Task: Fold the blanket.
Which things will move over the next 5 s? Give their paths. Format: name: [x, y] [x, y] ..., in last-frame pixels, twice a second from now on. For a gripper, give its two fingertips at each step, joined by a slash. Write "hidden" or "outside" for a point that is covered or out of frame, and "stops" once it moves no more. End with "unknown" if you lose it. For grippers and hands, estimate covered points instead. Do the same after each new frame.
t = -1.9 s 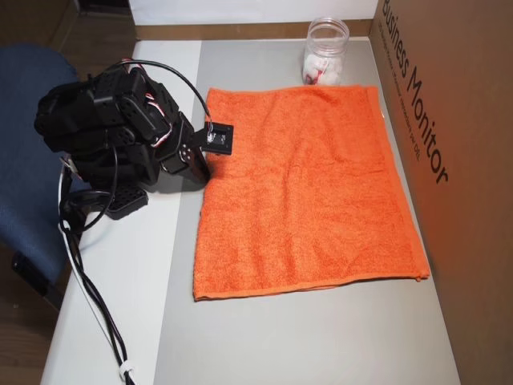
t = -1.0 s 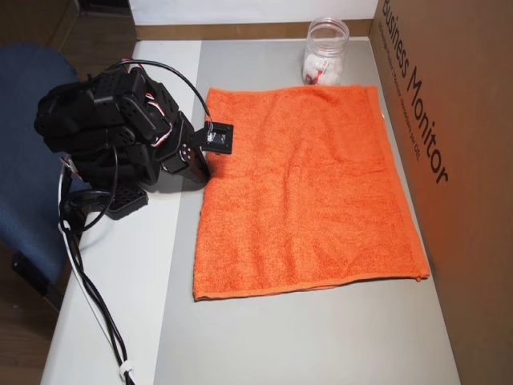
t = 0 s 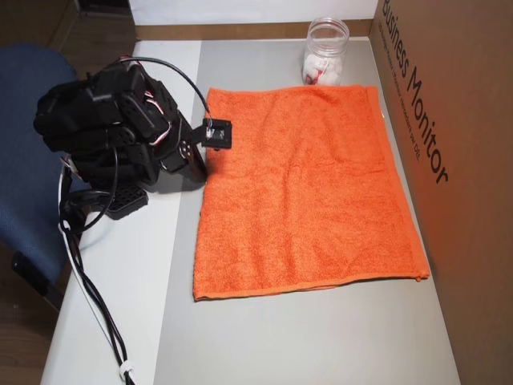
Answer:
black robot gripper: [203, 182]/[206, 176] [208, 162]/[212, 156] [214, 141]/[217, 136] [219, 136]/[223, 130] [192, 180]/[206, 167] [164, 239]/[186, 223] [171, 280]/[193, 266] [180, 298]/[201, 287] [189, 294]/[211, 282] [192, 290]/[213, 279] [194, 290]/[204, 283]

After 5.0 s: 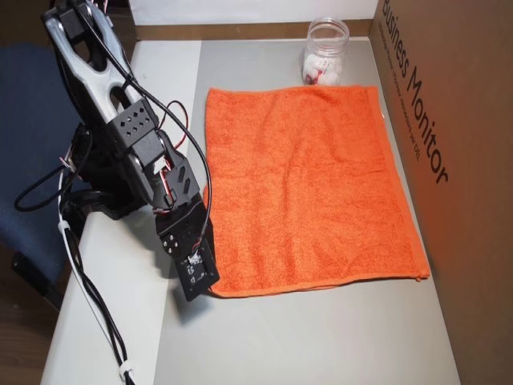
orange towel: [304, 192] [306, 193] [310, 196] [322, 187] [329, 177] [332, 165] [330, 154] [330, 152] [331, 156] stops
black robot gripper: [194, 290]/[204, 283] [208, 287]/[216, 281] [226, 281]/[232, 275] [267, 217]/[270, 209] [318, 154]/[319, 142] [347, 89]/[347, 79] [355, 52]/[354, 43] [357, 47]/[354, 41] [359, 65]/[357, 60] [354, 82]/[351, 77] [355, 86]/[349, 74]

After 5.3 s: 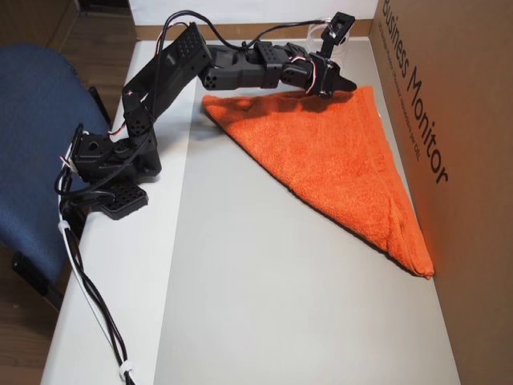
black robot gripper: [356, 87]/[347, 73] [336, 74]/[327, 61] [316, 61]/[306, 50] [297, 48]/[286, 38] [266, 58]/[251, 52] [231, 74]/[212, 72] [218, 94]/[194, 94] [213, 102]/[189, 105] [221, 102]/[198, 109] [224, 104]/[202, 111] [220, 104]/[204, 111]

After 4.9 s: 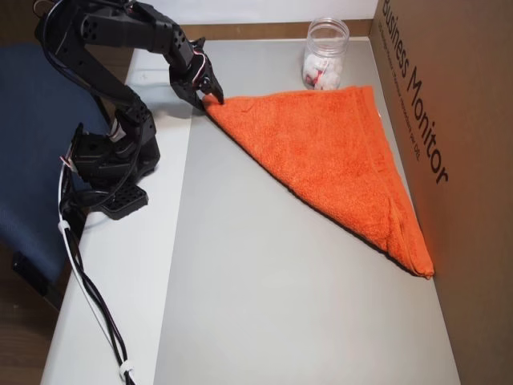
orange towel: [333, 160] [333, 160] [320, 161] [312, 162] [309, 158] [310, 153] [314, 155] [321, 160] [324, 172] [325, 177] [325, 177]
black robot gripper: [222, 103]/[204, 111] [211, 106]/[204, 111] [196, 115]/[189, 117] [196, 93]/[191, 95] [199, 65]/[195, 70] [219, 44]/[216, 50] [259, 37]/[256, 43] [304, 38]/[301, 44] [366, 69]/[363, 77] [378, 126]/[374, 138] [330, 144]/[323, 167]

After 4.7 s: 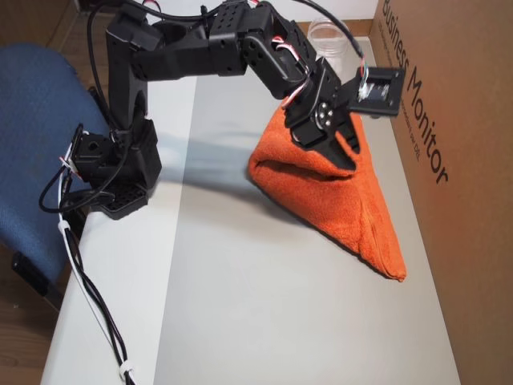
orange towel: [325, 177] [325, 177] [325, 177] [325, 177] [325, 177] [325, 177] [325, 177] [326, 177] [328, 176] [339, 184] [354, 204]
black robot gripper: [358, 152]/[354, 168] [312, 139]/[302, 166] [317, 150]/[308, 177] [321, 158]/[312, 184] [321, 154]/[313, 178] [319, 157]/[312, 177] [317, 160]/[312, 174] [321, 153]/[318, 160] [328, 131]/[326, 139] [348, 120]/[346, 129] [376, 157]/[373, 165]

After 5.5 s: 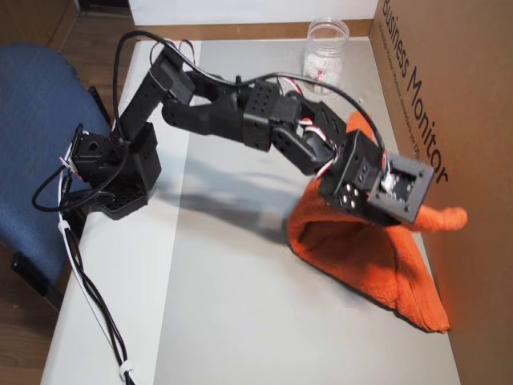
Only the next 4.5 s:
orange towel: [367, 229] [371, 244] [372, 249] stops
black robot gripper: [403, 216]/[399, 224] [404, 270]/[399, 278] [397, 295]/[391, 304] [400, 290]/[394, 299] [404, 283]/[394, 299] [409, 306]/[386, 342] [424, 276]/[416, 303] [435, 213]/[432, 223] [424, 220]/[422, 229] [405, 220]/[403, 228]

